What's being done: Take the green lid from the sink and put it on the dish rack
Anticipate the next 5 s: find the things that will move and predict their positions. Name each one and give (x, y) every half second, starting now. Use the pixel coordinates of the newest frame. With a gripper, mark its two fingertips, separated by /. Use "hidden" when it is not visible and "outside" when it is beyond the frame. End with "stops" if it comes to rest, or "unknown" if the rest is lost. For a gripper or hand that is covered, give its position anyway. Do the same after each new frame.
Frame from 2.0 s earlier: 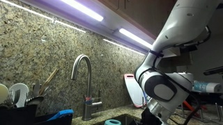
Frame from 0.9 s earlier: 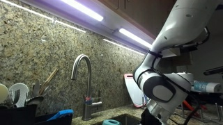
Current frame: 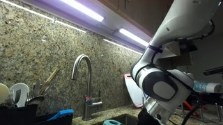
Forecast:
green plastic lid: hidden hidden hidden hidden hidden (134, 120) (137, 109) (136, 92) (137, 79) (139, 72) (140, 72)
gripper: outside outside outside outside outside (135, 114)/(135, 114) (134, 92)/(134, 91) (136, 77)/(136, 77) (138, 68)/(138, 68) (143, 64)/(142, 63) (143, 64)/(142, 64)

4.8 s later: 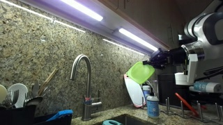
green plastic lid: (140, 73) (140, 72) (137, 56) (136, 47) (140, 48) (144, 50) (146, 53) (156, 58) (164, 61) (164, 62) (163, 64)
gripper: (143, 65)/(143, 64) (142, 64)/(142, 63) (140, 50)/(140, 49) (141, 41)/(141, 40) (144, 44)/(144, 43) (149, 48)/(149, 48) (149, 49)/(149, 48) (161, 55)/(161, 55) (169, 56)/(168, 55) (169, 56)/(168, 56) (166, 59)/(165, 58)

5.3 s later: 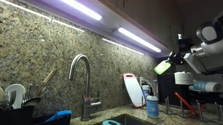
green plastic lid: (162, 67) (164, 70) (165, 73) (165, 76) (165, 78) (166, 78) (166, 79) (165, 79) (165, 80) (165, 84) (165, 85)
gripper: (166, 62)/(165, 62) (168, 66)/(168, 66) (168, 67)/(168, 66) (168, 71)/(167, 71) (168, 72)/(167, 72) (169, 73)/(168, 72) (169, 74)/(168, 73) (168, 72)/(168, 72) (167, 74)/(166, 74) (167, 78)/(167, 78) (167, 79)/(167, 79)

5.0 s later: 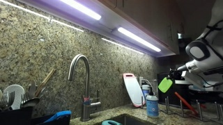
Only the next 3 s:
green plastic lid: (165, 85) (165, 88) (166, 90) (166, 93) (167, 96) (167, 100) (168, 104)
gripper: (167, 79)/(167, 79) (167, 81)/(166, 81) (167, 85)/(166, 84) (167, 87)/(167, 87) (168, 89)/(167, 89) (172, 90)/(166, 88) (175, 90)/(166, 87)

